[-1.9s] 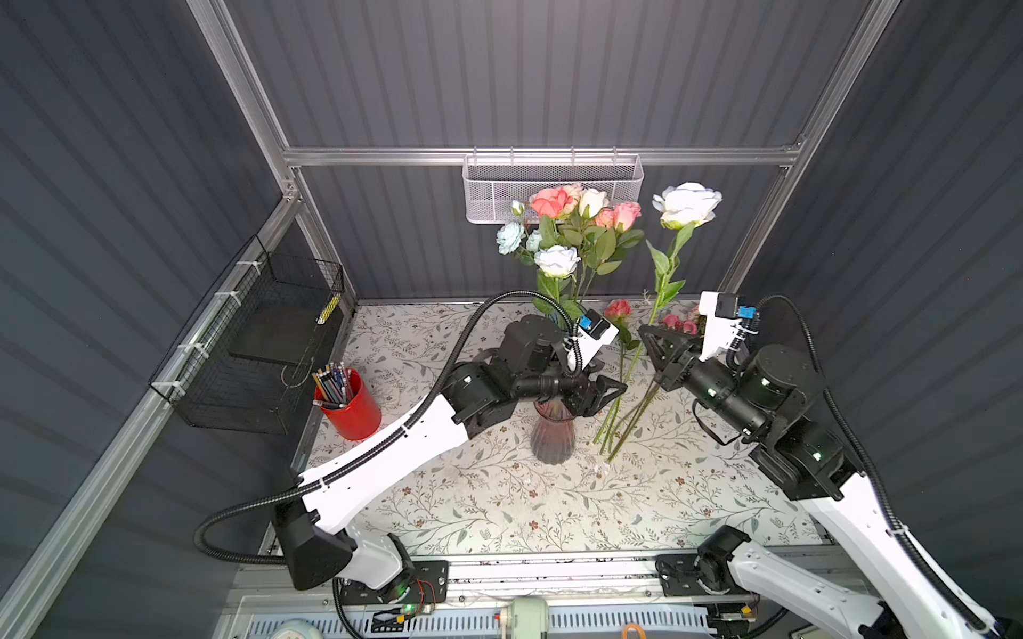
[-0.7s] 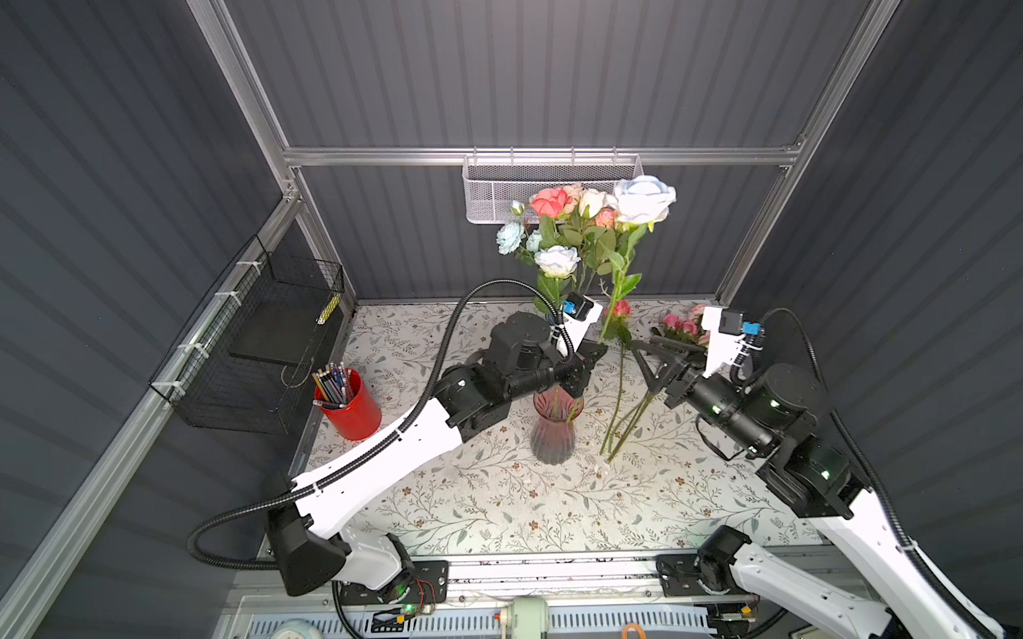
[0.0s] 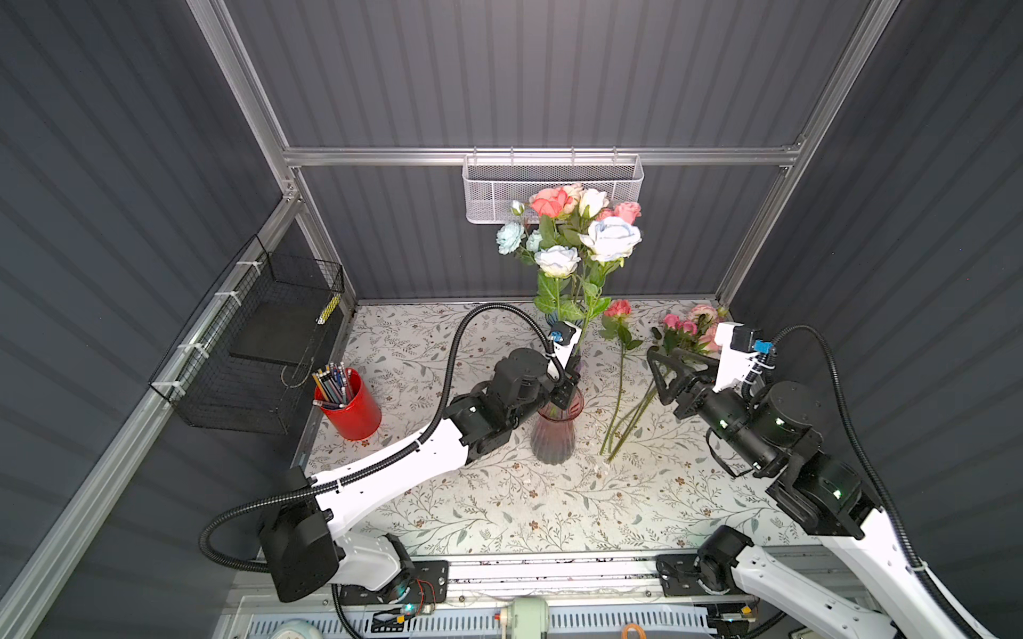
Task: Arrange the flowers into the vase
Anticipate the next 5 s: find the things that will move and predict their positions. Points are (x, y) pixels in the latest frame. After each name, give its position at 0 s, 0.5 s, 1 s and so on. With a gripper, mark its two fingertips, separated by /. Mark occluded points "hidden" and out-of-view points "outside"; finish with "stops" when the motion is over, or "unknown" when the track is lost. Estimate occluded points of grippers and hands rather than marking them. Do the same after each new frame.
white rose: (590, 310) (586, 324) (582, 338) (579, 351) stops
left gripper: (580, 358)/(574, 355) (553, 363)/(542, 364) (526, 367)/(510, 374) (499, 372)/(478, 383) (468, 404)/(438, 412) (483, 411)/(456, 417) (488, 408)/(459, 415) (488, 407)/(459, 414) (487, 407)/(458, 413) (484, 402)/(455, 410) (488, 396)/(457, 403)
right gripper: (647, 353)/(665, 342) (650, 356)/(664, 343) (652, 358)/(663, 345) (654, 361)/(662, 347) (622, 361)/(630, 340) (615, 361)/(628, 353) (615, 359)/(628, 356) (617, 355)/(627, 355) stops

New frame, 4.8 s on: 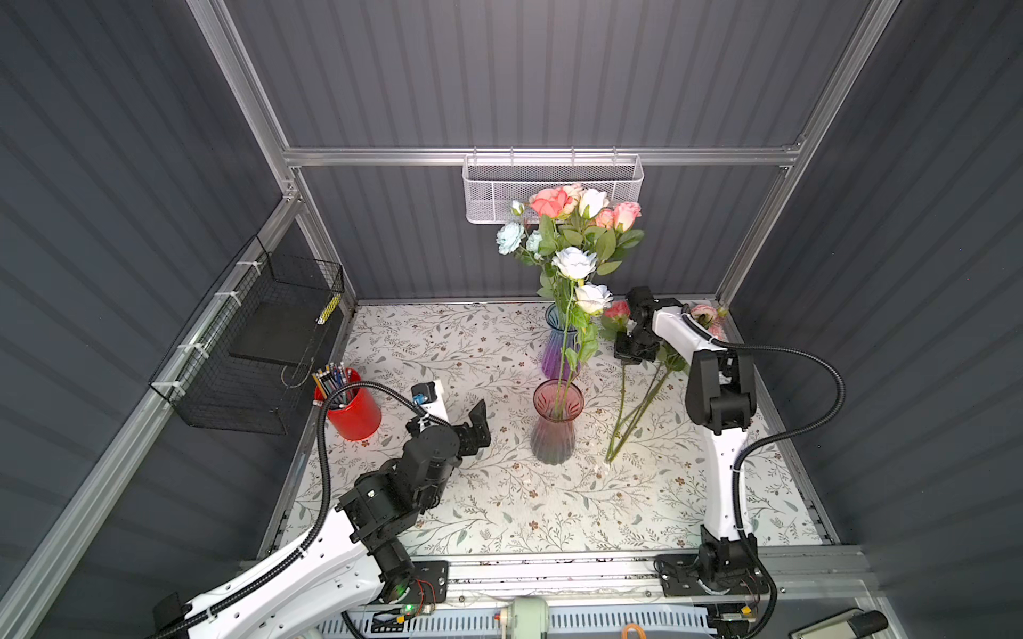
coral rose: (619, 367) (635, 347) (663, 332) (690, 314) (701, 301) (685, 306) (667, 309) (651, 287) (602, 253) (585, 304) (563, 348)
left gripper: (483, 399)/(452, 407) (495, 390)/(465, 397) (527, 390)/(497, 390) (565, 386)/(535, 375) (597, 375)/(568, 359) (635, 373)/(611, 356) (650, 366)/(635, 353) (631, 342)/(622, 335) (595, 302)/(587, 299) (577, 350)/(571, 347) (561, 366)/(551, 361)
right gripper: (619, 356)/(625, 358) (632, 346)/(639, 343) (655, 345)/(662, 339) (675, 338)/(681, 332) (678, 326)/(685, 321) (662, 329)/(668, 325) (650, 336)/(659, 331) (653, 339)/(667, 331) (662, 344)/(679, 334) (675, 358)/(692, 347) (657, 355)/(676, 348)

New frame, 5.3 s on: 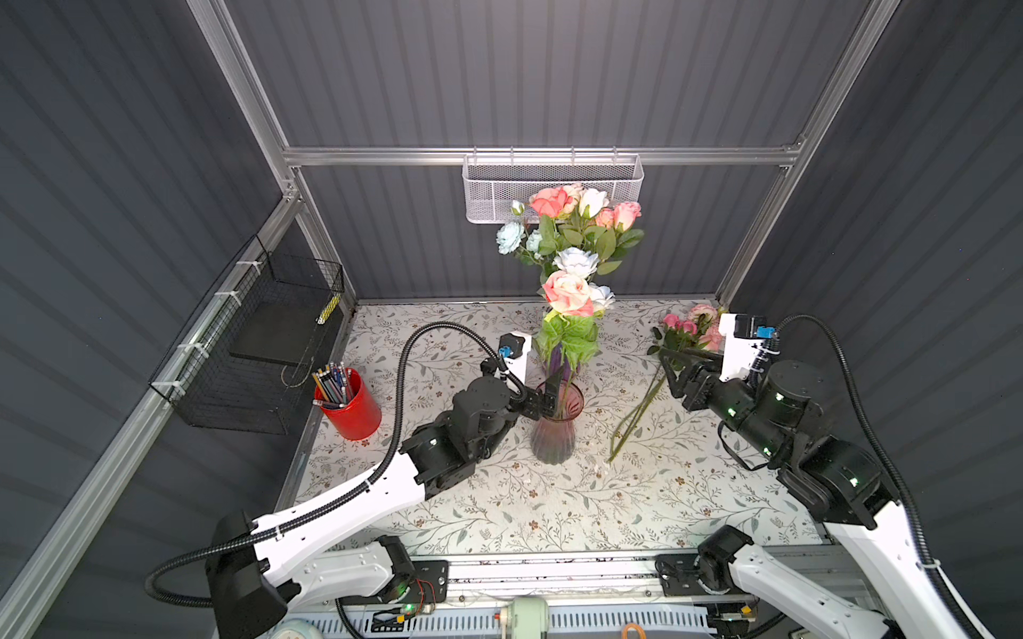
pink rose stem with two blooms: (659, 379) (659, 379) (659, 379) (659, 379) (663, 370) (669, 355) (691, 335) (695, 289) (651, 235) (585, 291) (574, 337)
left gripper: (569, 363)/(535, 356) (505, 396)/(459, 395) (494, 427)/(454, 430) (488, 424)/(448, 430) (488, 422)/(448, 428) (491, 421)/(451, 426) (492, 415)/(451, 419) (484, 407)/(441, 412) (475, 407)/(432, 415) (476, 407)/(433, 414) (484, 404)/(441, 411)
right gripper: (657, 355)/(676, 348) (671, 364)/(684, 350) (662, 371)/(676, 366) (661, 374)/(672, 374) (662, 369)/(670, 369) (664, 359)/(671, 355) (676, 347)/(683, 340) (671, 305)/(678, 302) (628, 262)/(635, 257) (577, 308)/(583, 304) (564, 331)/(575, 323)

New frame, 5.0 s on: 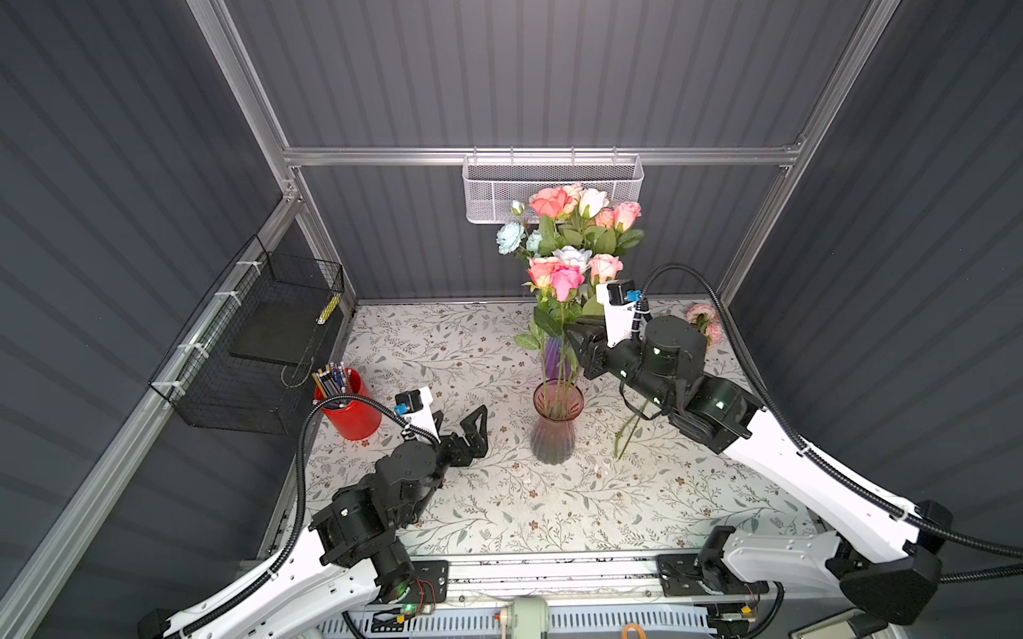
pale pink peony with yellow bud: (675, 367) (675, 367) (675, 367) (675, 367) (675, 367) (675, 369) (675, 371) (676, 371) (676, 372) (678, 374) (709, 326)
left gripper: (484, 404)/(441, 411) (491, 401)/(448, 407) (499, 405)/(457, 410) (508, 412)/(470, 417) (514, 415)/(478, 419) (517, 413)/(483, 416) (521, 410)/(487, 413) (521, 409)/(488, 412) (521, 409)/(486, 412) (521, 410)/(486, 412) (537, 394)/(502, 393)
right gripper: (564, 331)/(575, 323) (614, 318)/(636, 312) (674, 325)/(692, 317) (670, 348)/(685, 335) (667, 358)/(681, 355) (669, 361)/(681, 362) (672, 363)/(682, 366) (676, 358)/(684, 361) (671, 364)/(681, 368) (673, 366)/(679, 369) (690, 335)/(697, 330)

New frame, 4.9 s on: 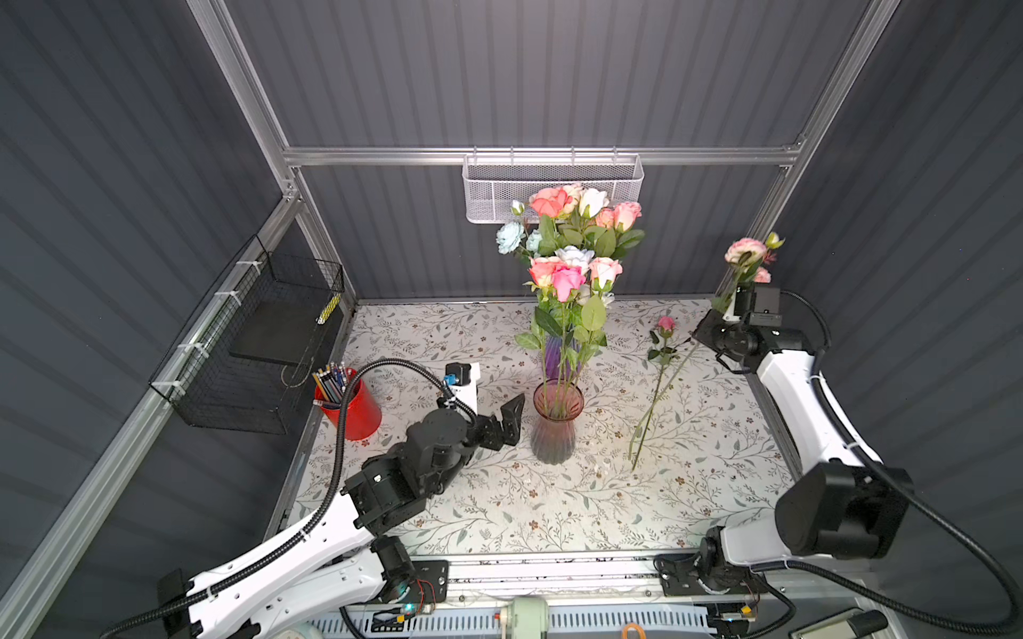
pale pink peony with yellow bud: (708, 331) (711, 308) (714, 286) (713, 267) (628, 189) (611, 241) (580, 280) (582, 312) stops
left gripper: (524, 393)/(488, 395) (590, 396)/(560, 387) (656, 399)/(631, 379) (644, 372)/(636, 366) (599, 315)/(591, 310) (579, 351)/(572, 347) (566, 361)/(558, 358) (569, 368)/(548, 359) (535, 381)/(492, 371) (474, 406)/(429, 407) (477, 422)/(436, 423)
right gripper: (692, 335)/(699, 331) (683, 331)/(690, 327) (674, 326)/(681, 323) (668, 331)/(689, 323) (679, 335)/(705, 332) (673, 338)/(700, 335) (665, 337)/(692, 335) (663, 335)/(691, 334) (658, 342)/(680, 336) (650, 357)/(665, 348) (652, 361)/(666, 363)

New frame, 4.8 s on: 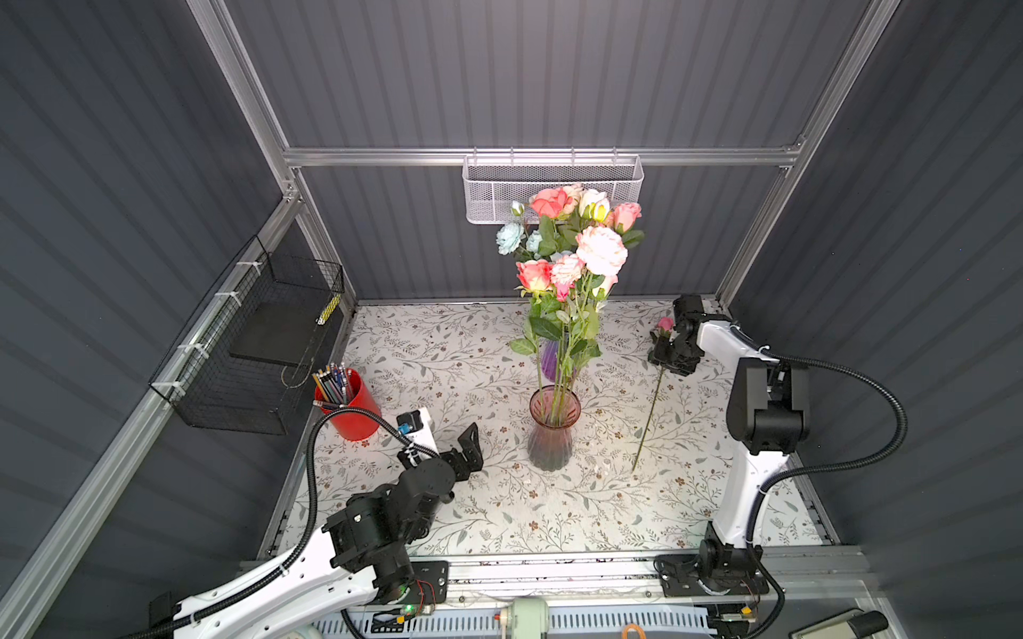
bright pink rose: (655, 385) (658, 383) (660, 380) (667, 373) (690, 358) (711, 344) (705, 350) (693, 344) (629, 284) (595, 292) (579, 294)
left gripper: (475, 423)/(433, 425) (481, 419)/(440, 421) (487, 415)/(447, 416) (501, 410)/(461, 411) (583, 405)/(547, 393) (659, 401)/(628, 376) (669, 396)/(653, 384) (664, 386)/(656, 379) (608, 346)/(600, 340) (569, 340)/(561, 335) (564, 342)/(555, 339)
right gripper: (651, 361)/(667, 363) (654, 360)/(666, 363) (657, 360)/(665, 363) (663, 358)/(669, 360) (679, 353)/(685, 353) (693, 349)/(700, 346) (686, 356)/(694, 352) (683, 361)/(701, 357) stops

